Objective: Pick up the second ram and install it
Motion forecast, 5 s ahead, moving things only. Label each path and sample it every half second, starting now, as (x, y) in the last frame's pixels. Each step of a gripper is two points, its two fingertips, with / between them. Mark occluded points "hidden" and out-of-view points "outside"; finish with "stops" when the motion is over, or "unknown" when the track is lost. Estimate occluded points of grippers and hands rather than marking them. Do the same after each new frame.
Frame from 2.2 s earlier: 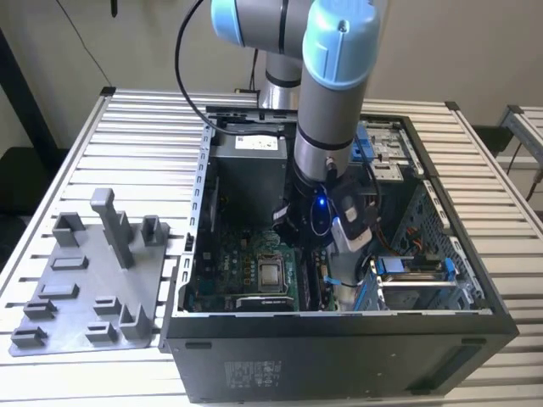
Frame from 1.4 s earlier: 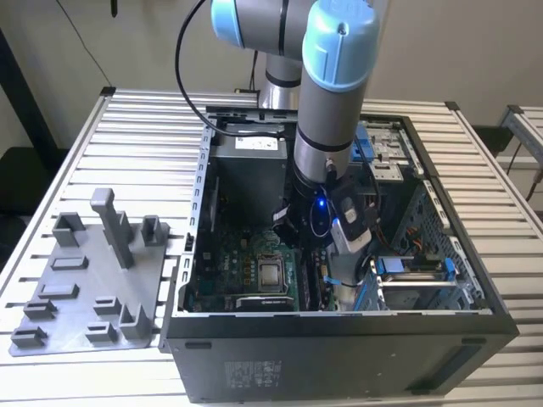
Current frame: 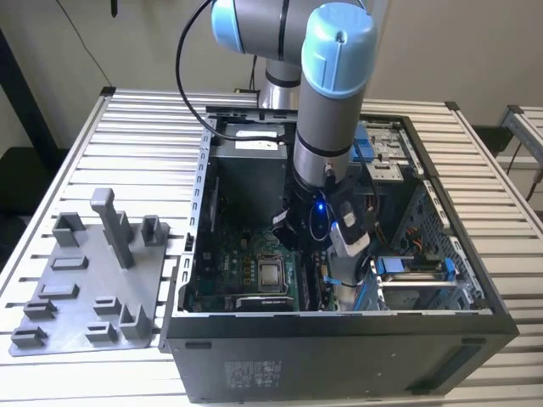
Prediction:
robot gripper: (303, 263)/(309, 262) (304, 260)/(309, 260) (304, 255)/(310, 254) (305, 248)/(311, 248) stops

